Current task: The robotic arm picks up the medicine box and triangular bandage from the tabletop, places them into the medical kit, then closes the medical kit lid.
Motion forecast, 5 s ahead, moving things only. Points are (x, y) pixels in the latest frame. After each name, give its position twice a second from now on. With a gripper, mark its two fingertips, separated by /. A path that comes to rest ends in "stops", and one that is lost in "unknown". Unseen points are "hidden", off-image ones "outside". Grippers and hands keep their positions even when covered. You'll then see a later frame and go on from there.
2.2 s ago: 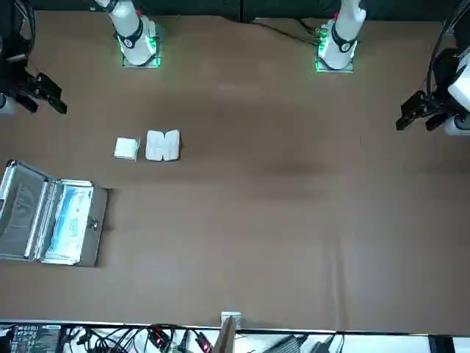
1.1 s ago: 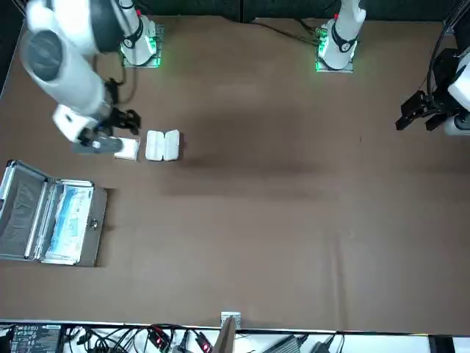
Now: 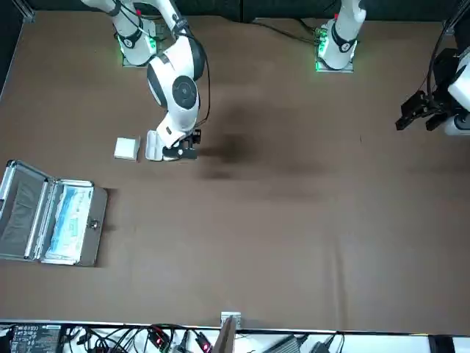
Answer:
white plastic medicine box: (162, 146) (162, 146) (162, 146) (164, 149) (162, 155) (138, 170) (99, 181) (62, 191) (44, 199) (40, 200) (39, 198)
left gripper: (188, 143)/(173, 143) (183, 143)/(172, 144) (177, 143)/(172, 146) (175, 147)/(171, 149) (169, 153)/(167, 155) (146, 167)/(144, 168) (108, 177)/(107, 180) (72, 186)/(72, 189) (56, 191)/(56, 195) stops

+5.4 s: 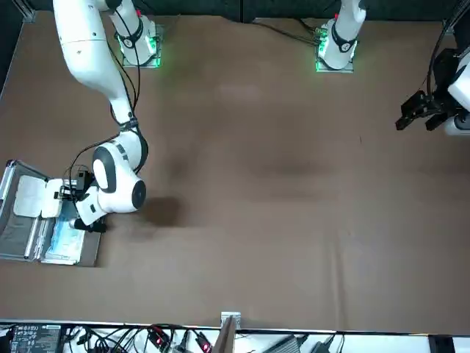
white plastic medicine box: (38, 197) (46, 198) (57, 201) (62, 202) stops
left gripper: (54, 193)/(54, 197) (57, 194)/(57, 198) (59, 196)/(59, 200) (51, 194)/(51, 199) (42, 191)/(42, 198) (49, 187)/(50, 195) (76, 183)/(80, 193) (105, 171)/(108, 181) (126, 149)/(130, 158) (127, 144)/(130, 154) (126, 145)/(129, 154)

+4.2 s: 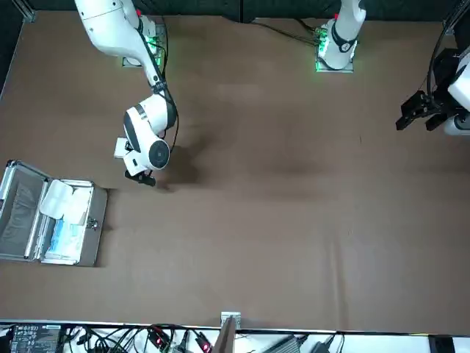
white wrapped triangular bandage: (127, 149) (127, 149) (127, 149) (127, 149) (126, 149) hidden hidden (70, 206) (65, 229) (59, 246) (49, 251)
left gripper: (127, 144)/(131, 154) (126, 145)/(130, 154) (126, 146)/(128, 152) (126, 148)/(127, 151) (124, 150)/(125, 153) (120, 155)/(121, 158) (107, 168)/(108, 171) (70, 192)/(68, 194) (62, 217)/(59, 219) (57, 233)/(54, 236) (52, 238)/(49, 240)

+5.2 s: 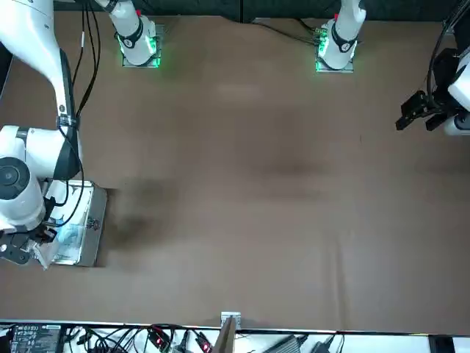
white wrapped triangular bandage: (46, 251) (39, 239) (40, 234) (42, 232) (43, 229) (44, 235) (45, 237) (59, 236) stops
left gripper: (50, 238)/(47, 240) (45, 231)/(42, 232) (45, 228)/(42, 229) (47, 225)/(44, 227) (48, 224)/(45, 226) (51, 232)/(47, 234) (55, 235)/(43, 236) (57, 234)/(37, 229) (53, 218)/(35, 214) (46, 211)/(31, 206) outside

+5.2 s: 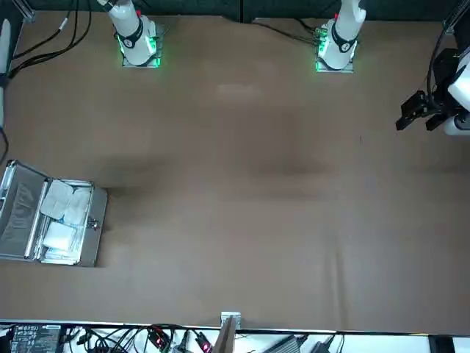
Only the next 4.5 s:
silver medical kit with hinged lid: (50, 217) (53, 217) (55, 217) (58, 218) (68, 221) stops
left gripper: outside outside outside (19, 208)/(14, 207) (33, 209)/(28, 208) (52, 201)/(38, 200) (67, 180)/(46, 180) (78, 157)/(50, 157) (68, 135)/(40, 135) (60, 117)/(32, 115)

